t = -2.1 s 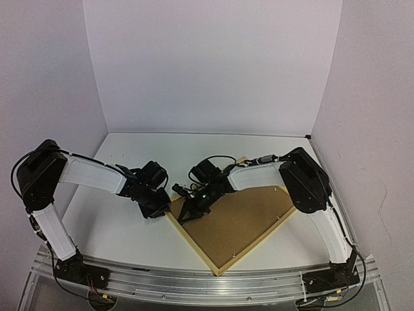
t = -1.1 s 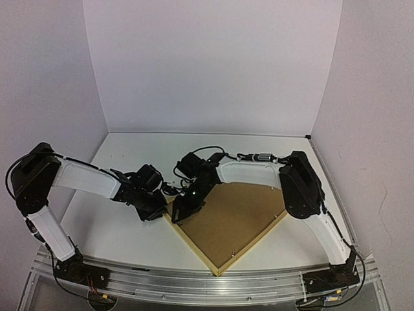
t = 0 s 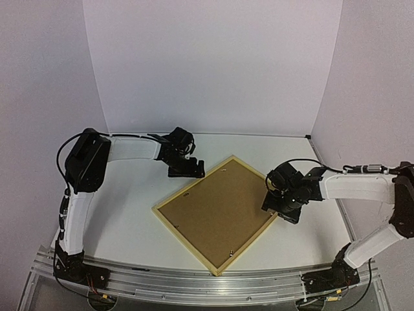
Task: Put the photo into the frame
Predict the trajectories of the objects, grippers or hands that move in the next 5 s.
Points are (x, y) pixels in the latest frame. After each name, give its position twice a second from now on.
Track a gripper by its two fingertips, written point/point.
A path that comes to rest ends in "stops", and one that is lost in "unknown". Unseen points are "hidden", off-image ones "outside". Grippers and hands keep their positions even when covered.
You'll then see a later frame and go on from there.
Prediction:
yellow picture frame: (223, 209) (218, 207) (209, 206) (207, 209) (207, 213) stops
robot's left gripper: (183, 175)/(203, 175) (194, 179)/(200, 180) (169, 192)/(171, 192) (159, 210)/(162, 209) (159, 214)/(162, 213) stops
robot's right gripper: (265, 207)/(284, 217) (263, 215)/(271, 220) (252, 193)/(255, 193) (235, 181)/(239, 181) (238, 171)/(252, 171) (191, 212)/(197, 212) (183, 229)/(184, 229) (176, 229)/(177, 229) (168, 231)/(168, 231) (174, 226)/(174, 226) (175, 232)/(175, 232)

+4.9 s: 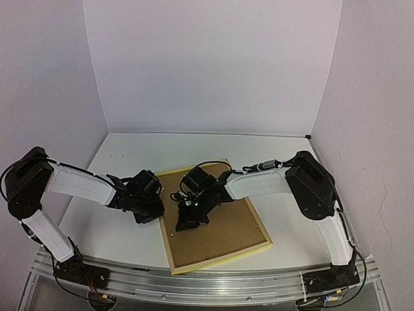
yellow picture frame: (207, 213) (207, 213) (206, 212) (204, 211) (197, 210) (197, 210) (197, 209) (200, 209) (207, 212) stops
robot's left gripper: (159, 216)/(162, 214) (159, 216)/(162, 214) (158, 216)/(161, 215) (155, 217)/(158, 216) (143, 211)/(166, 198) (153, 158)/(175, 157) (169, 169)/(179, 172) (150, 182)/(155, 183) (147, 213)/(151, 212) (145, 216)/(149, 215) (145, 216)/(149, 215)
robot's right gripper: (178, 230)/(178, 230) (170, 232)/(170, 232) (168, 237)/(168, 237) (166, 232)/(170, 232) (226, 200)/(245, 204) (246, 232)/(264, 239) (245, 229)/(259, 237) (253, 201)/(263, 207) (250, 177)/(263, 182) (245, 161)/(256, 163) (178, 231)/(179, 231)

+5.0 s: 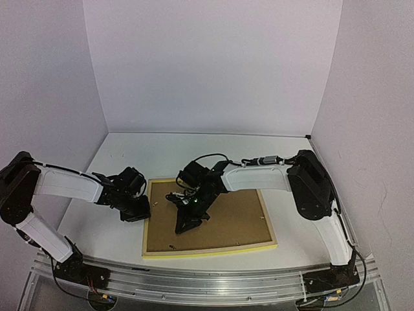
yellow picture frame: (206, 213) (207, 212) (207, 211) (208, 211) (209, 211) (208, 211) (208, 211) (207, 210) (202, 208) (196, 208) (195, 204)
robot's left gripper: (145, 216)/(149, 215) (146, 215)/(150, 214) (147, 215)/(150, 214) (148, 214)/(151, 213) (149, 214)/(152, 213) (146, 215)/(152, 213) (152, 166)/(175, 161) (179, 173)/(196, 178) (175, 179)/(184, 182) (154, 199)/(157, 200) (148, 203)/(151, 203)
robot's right gripper: (178, 230)/(179, 230) (176, 237)/(177, 237) (175, 242)/(175, 242) (173, 245)/(173, 245) (175, 247)/(175, 247) (182, 198)/(199, 195) (251, 222)/(273, 227) (243, 238)/(264, 246) (244, 218)/(263, 229) (231, 188)/(247, 197) (232, 179)/(249, 185)

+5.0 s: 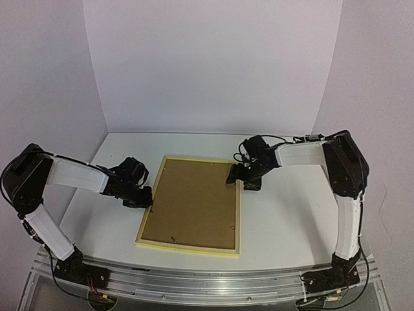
yellow picture frame: (195, 203) (194, 204) (195, 203) (195, 203) (195, 204) (196, 204) (197, 205) (197, 205) (197, 205) (197, 205) (203, 199)
robot's left gripper: (148, 203)/(151, 203) (148, 204)/(150, 204) (148, 203)/(151, 203) (149, 203)/(151, 203) (149, 203)/(151, 203) (150, 203)/(153, 203) (151, 203)/(153, 203) (141, 195)/(163, 194) (128, 162)/(152, 156) (143, 192)/(161, 190) (160, 194)/(161, 194)
robot's right gripper: (229, 181)/(245, 187) (215, 174)/(229, 176) (170, 234)/(180, 232) (168, 239)/(176, 237) (166, 241)/(172, 240) (167, 244)/(172, 243) (166, 240)/(172, 239) (247, 135)/(268, 143) (285, 165)/(307, 173) (275, 173)/(296, 180) (271, 178)/(291, 183)

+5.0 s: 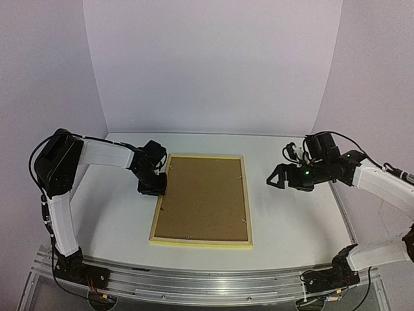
yellow picture frame: (203, 198) (201, 200) (198, 200) (202, 192) (214, 174) (226, 156) (230, 154) (231, 167) (233, 181) (229, 184) (227, 187)
robot's left gripper: (160, 194)/(162, 194) (155, 197)/(158, 197) (152, 198)/(155, 197) (154, 198)/(157, 197) (151, 180)/(173, 170) (137, 118)/(160, 100) (152, 151)/(175, 138) (158, 187)/(179, 176) (170, 193)/(189, 181) (171, 196)/(190, 185) (168, 193)/(189, 183)
robot's right gripper: (267, 182)/(287, 184) (197, 247)/(199, 216) (177, 254)/(174, 225) (174, 254)/(171, 233) (170, 229)/(169, 224) (200, 132)/(207, 129) (272, 152)/(275, 156) (274, 190)/(275, 195) (272, 206)/(272, 211) (259, 221)/(263, 233) (277, 215)/(292, 236)

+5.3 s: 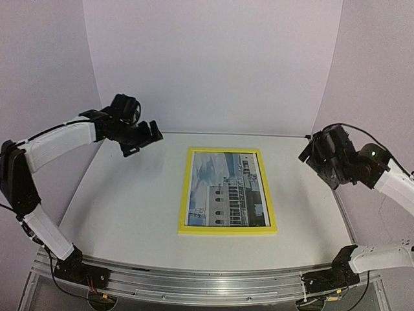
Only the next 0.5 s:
robot's left gripper: (139, 149)/(161, 138) (86, 170)/(106, 156)
robot's right gripper: (305, 153)/(326, 173) (330, 165)/(353, 178)

